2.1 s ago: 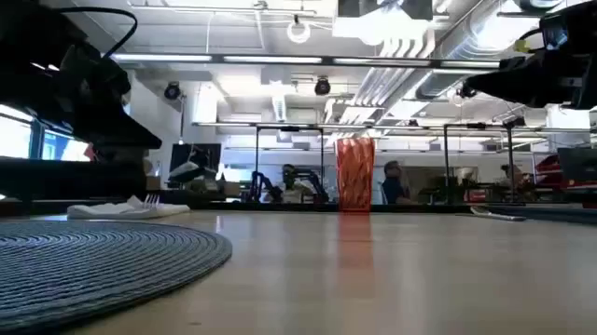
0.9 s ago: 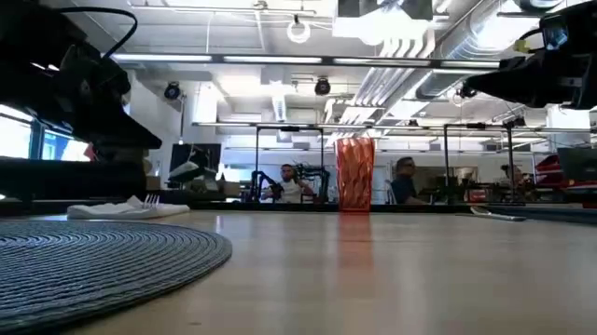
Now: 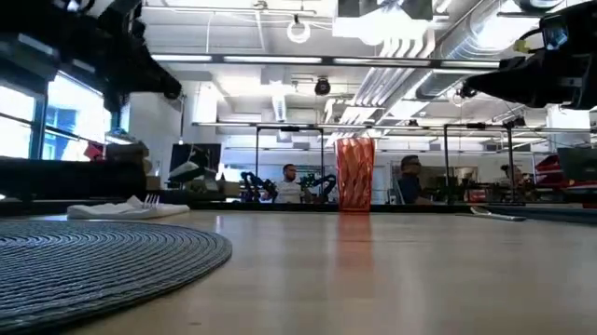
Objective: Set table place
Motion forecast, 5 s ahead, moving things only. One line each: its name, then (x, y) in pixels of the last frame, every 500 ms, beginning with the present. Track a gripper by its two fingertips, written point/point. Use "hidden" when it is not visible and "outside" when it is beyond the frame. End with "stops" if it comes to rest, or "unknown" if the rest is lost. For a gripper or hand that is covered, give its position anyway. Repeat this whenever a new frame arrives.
metal fork: (139, 206) (143, 205) (146, 204) (150, 203) (189, 178) (286, 200) (302, 209) (308, 209) stops
left gripper: (175, 97)/(181, 89) (162, 133)/(168, 128) (149, 170)/(155, 166) (135, 207)/(143, 205) (194, 178)/(199, 176) (286, 195)/(292, 194) (302, 210)/(308, 209) (304, 206)/(312, 205) (295, 181)/(306, 178) (260, 163)/(273, 159) (190, 164)/(204, 161)

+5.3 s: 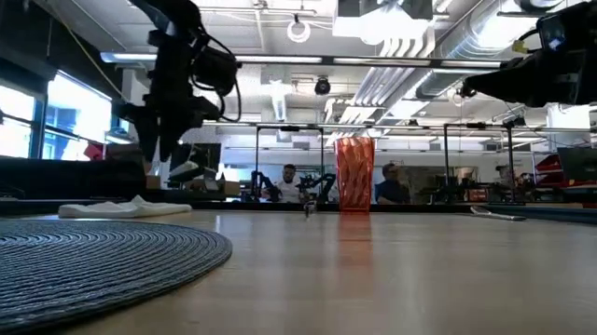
white cloth napkin: (123, 209) (123, 209) (124, 209) (131, 209) (144, 209) (150, 201) (155, 189) (184, 164) (312, 82) (240, 152) (199, 199)
left gripper: (148, 164)/(163, 163) (127, 186)/(149, 185) (113, 204)/(133, 202) (119, 205)/(131, 202) (136, 192)/(152, 187) (144, 174)/(158, 171) (151, 155)/(160, 153) (174, 122)/(179, 121) (260, 29)/(263, 25) (221, 77)/(225, 74) (168, 122)/(177, 120)
right gripper: (465, 81)/(465, 85) (465, 81)/(465, 85) (465, 81)/(465, 85) (465, 81)/(465, 85) (465, 81)/(465, 85) (464, 81)/(465, 85) (464, 81)/(465, 85) (463, 77)/(464, 81) (461, 59)/(463, 63) (449, 55)/(451, 59) (425, 60)/(429, 65)

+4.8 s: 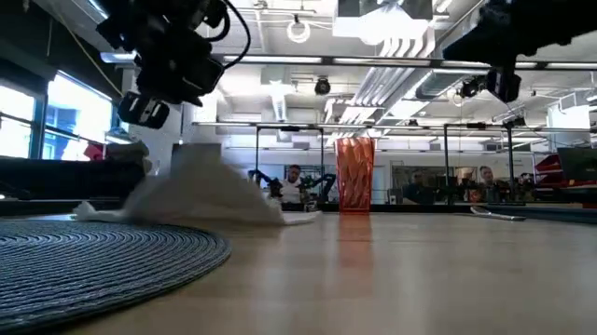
white cloth napkin: (198, 194) (201, 208) (204, 216) (205, 215) (204, 215) (204, 216) (223, 190) (234, 156) (248, 134) (293, 142) (336, 166)
left gripper: (197, 105)/(202, 103) (126, 147)/(138, 146) (81, 191)/(100, 188) (95, 213)/(113, 209) (119, 201)/(136, 200) (97, 213)/(119, 210) (170, 129)/(183, 126) (229, 62)/(234, 61) outside outside outside
right gripper: (441, 52)/(444, 57) (402, 71)/(406, 77) (370, 74)/(374, 80) (360, 63)/(362, 68) (360, 64)/(363, 69) (360, 64)/(363, 70) (360, 64)/(363, 70) (357, 40)/(360, 46) (342, 5)/(344, 11) (356, 28)/(358, 33) (431, 86)/(429, 88)

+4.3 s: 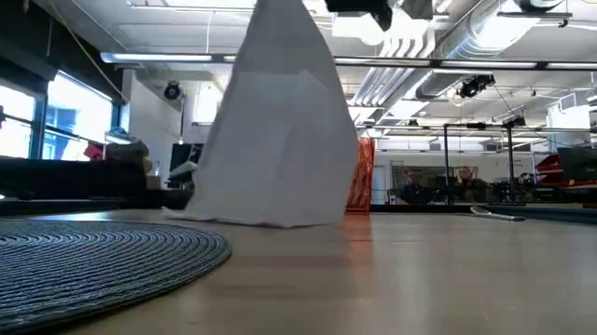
white cloth napkin: (276, 132) (319, 156) (362, 181) (401, 203) (420, 213) stops
right gripper: (326, 5)/(329, 11) (401, 63)/(401, 66) (476, 121)/(472, 121) (536, 157)/(525, 160) (534, 113)/(511, 138) outside outside outside outside outside outside

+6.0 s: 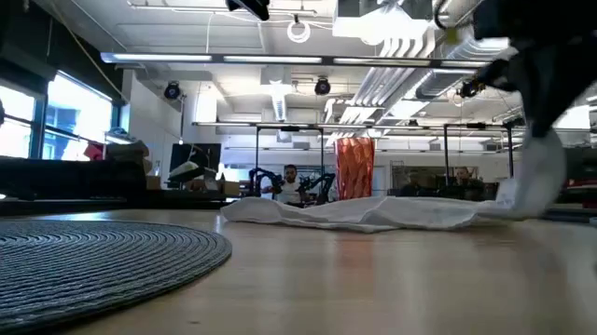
white cloth napkin: (410, 203) (412, 211) (409, 215) (408, 212) (406, 195) (361, 136) (446, 119) (425, 106) (425, 103) (390, 78) (348, 92)
left gripper: (263, 21)/(270, 18) (275, 16)/(282, 12) (275, 15)/(282, 11) (277, 15)/(283, 11) (285, 14)/(291, 10) outside outside (400, 56)/(403, 45) (364, 83)/(368, 76) (302, 27)/(307, 25) outside
right gripper: (541, 138)/(535, 137) (561, 183)/(554, 181) (590, 214)/(583, 211) (579, 199)/(575, 195) (492, 113)/(486, 112) outside outside outside outside outside outside

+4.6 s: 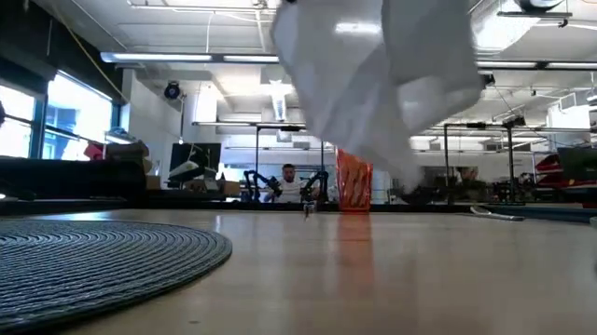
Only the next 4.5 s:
white cloth napkin: (376, 70) (340, 98) (303, 67) (312, 179) (317, 160) (315, 107) (298, 175) (326, 199) (340, 213) (340, 213)
left gripper: (289, 3)/(295, 1) outside outside (242, 80)/(246, 78) (241, 78)/(245, 76) outside (237, 85)/(243, 85) (257, 143)/(260, 142) (230, 133)/(234, 131) (183, 119)/(200, 105)
right gripper: outside outside outside (442, 78)/(437, 77) (447, 100)/(441, 99) outside (427, 94)/(422, 93) (419, 148)/(414, 147) (437, 126)/(427, 129) (461, 153)/(455, 138)

